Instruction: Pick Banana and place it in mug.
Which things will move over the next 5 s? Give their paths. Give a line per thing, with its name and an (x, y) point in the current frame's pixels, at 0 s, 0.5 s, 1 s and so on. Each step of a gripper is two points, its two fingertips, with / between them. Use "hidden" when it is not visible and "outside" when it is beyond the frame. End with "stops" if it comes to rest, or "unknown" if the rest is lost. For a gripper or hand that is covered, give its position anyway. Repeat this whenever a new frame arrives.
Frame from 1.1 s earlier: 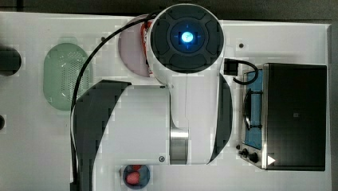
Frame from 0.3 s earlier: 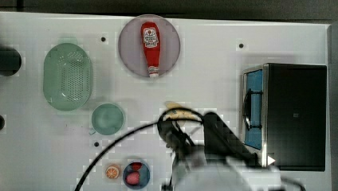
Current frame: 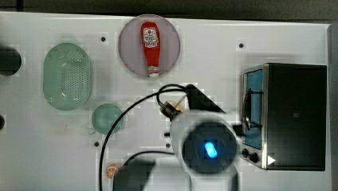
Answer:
yellow peeled banana: (181, 113) hidden hidden hidden hidden hidden (163, 106) (106, 120) (100, 125) (114, 114) hidden
gripper: (197, 135)/(173, 114) (189, 127)/(166, 117) (192, 122)/(170, 119) (183, 120)/(166, 119) (180, 118)/(171, 117) (183, 106)/(172, 105) (177, 119)/(162, 118) (99, 142)/(88, 140) (91, 137)/(81, 134) (112, 128)/(103, 122) (119, 126)/(99, 114)

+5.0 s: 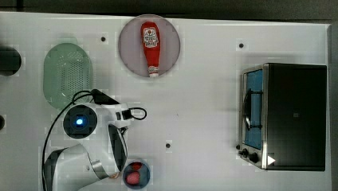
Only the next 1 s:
gripper: (119, 127)/(100, 115) (124, 123)/(103, 106) (163, 114)/(138, 86)

